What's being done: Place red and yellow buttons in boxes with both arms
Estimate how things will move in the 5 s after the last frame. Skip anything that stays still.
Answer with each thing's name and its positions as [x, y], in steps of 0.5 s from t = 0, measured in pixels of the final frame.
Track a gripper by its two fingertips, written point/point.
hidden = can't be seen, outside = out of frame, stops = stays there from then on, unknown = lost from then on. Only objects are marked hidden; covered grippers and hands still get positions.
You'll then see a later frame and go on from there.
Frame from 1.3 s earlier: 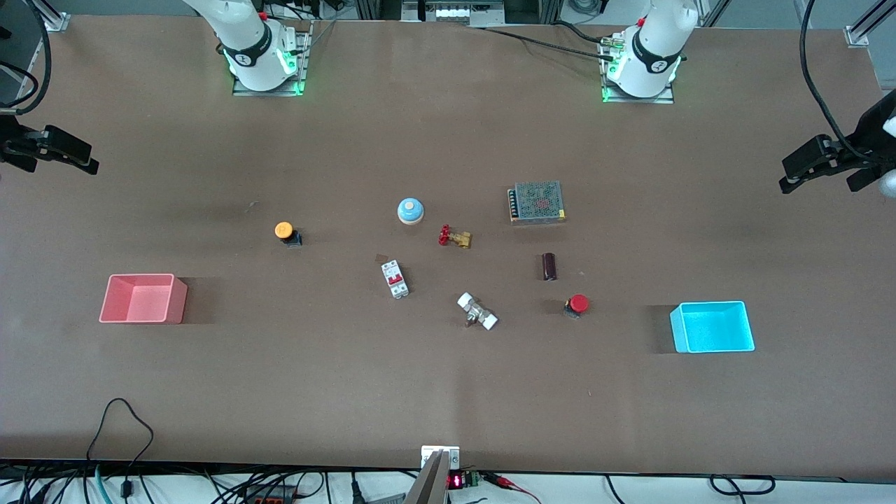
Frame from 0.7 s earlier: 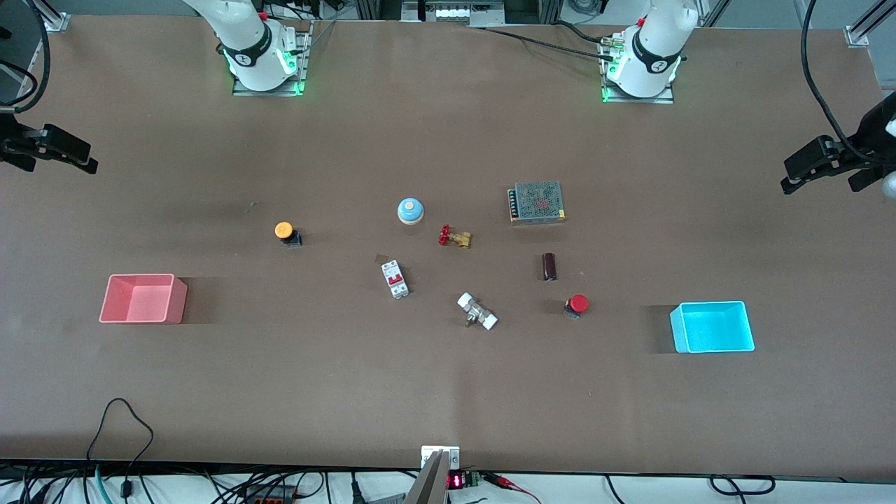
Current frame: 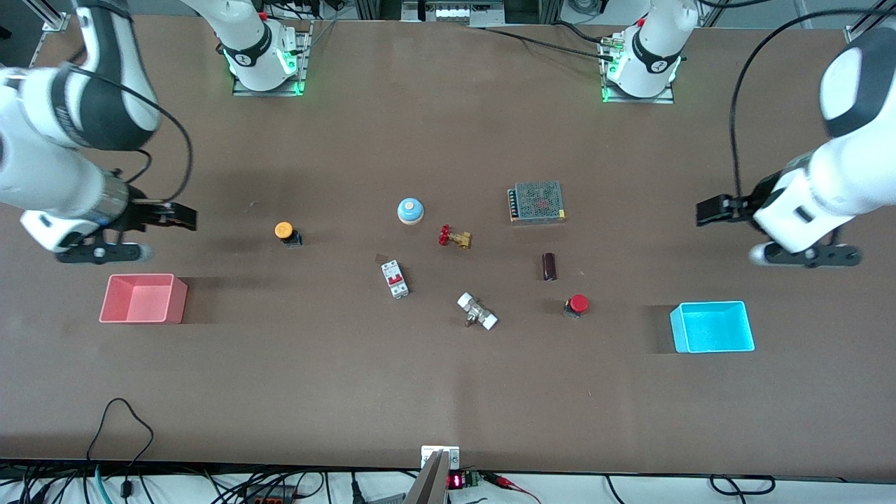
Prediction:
yellow push button: [287, 232] [287, 232] [287, 232] [287, 232] [287, 232] hidden hidden hidden hidden hidden [134, 285]
red push button: [575, 304] [575, 304] [575, 304] [575, 304] [575, 304] [576, 304] [620, 311] [664, 318] [687, 319] [700, 317] [707, 315]
robot's left gripper: [696, 222]/[747, 223] [613, 258]/[658, 261] [582, 293]/[624, 290] [565, 304]/[604, 299] [561, 303]/[595, 298] [569, 303]/[585, 300] [588, 314]/[605, 311] [648, 319]/[665, 318] [705, 312]/[724, 314] [711, 308]/[728, 310] [701, 313]/[718, 315]
robot's right gripper: [150, 228]/[195, 226] [224, 231]/[265, 225] [259, 240]/[297, 232] [264, 237]/[300, 230] [267, 239]/[303, 232] [275, 237]/[309, 230] [278, 237]/[302, 233] [281, 236]/[298, 233] [231, 257]/[250, 256] [130, 268]/[148, 271] [131, 286]/[148, 288]

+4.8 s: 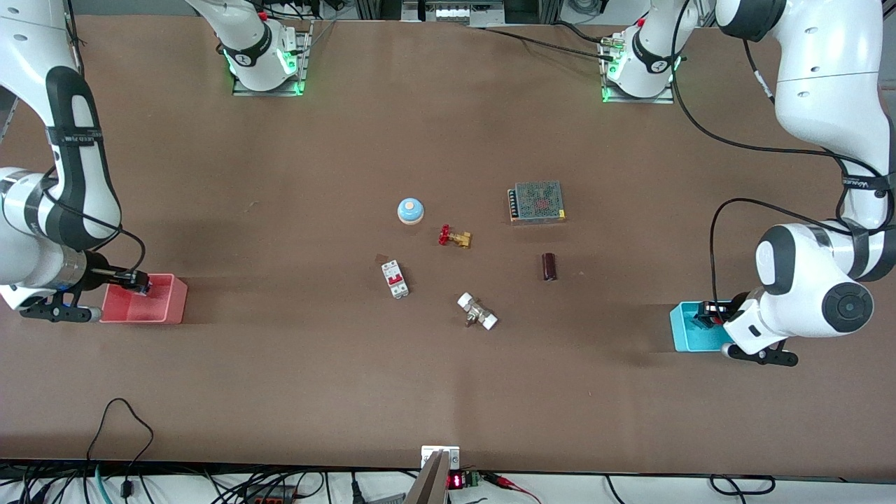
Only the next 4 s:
yellow push button: [136, 283] [131, 290] [137, 295] [140, 302] stops
robot's left gripper: [705, 313]/[722, 315] [699, 314]/[719, 317] [700, 330]/[742, 335] [729, 334]/[777, 334] [758, 286]/[814, 286] [772, 231]/[830, 232] [756, 210]/[812, 211] [779, 179]/[840, 181] [778, 163]/[838, 164]
robot's right gripper: [131, 281]/[149, 282] [126, 291]/[144, 292] [137, 293]/[154, 293] [142, 304]/[159, 303] [133, 305]/[167, 304] [96, 303]/[137, 302] [82, 252]/[128, 251] [72, 206]/[121, 207] [40, 184]/[97, 186]

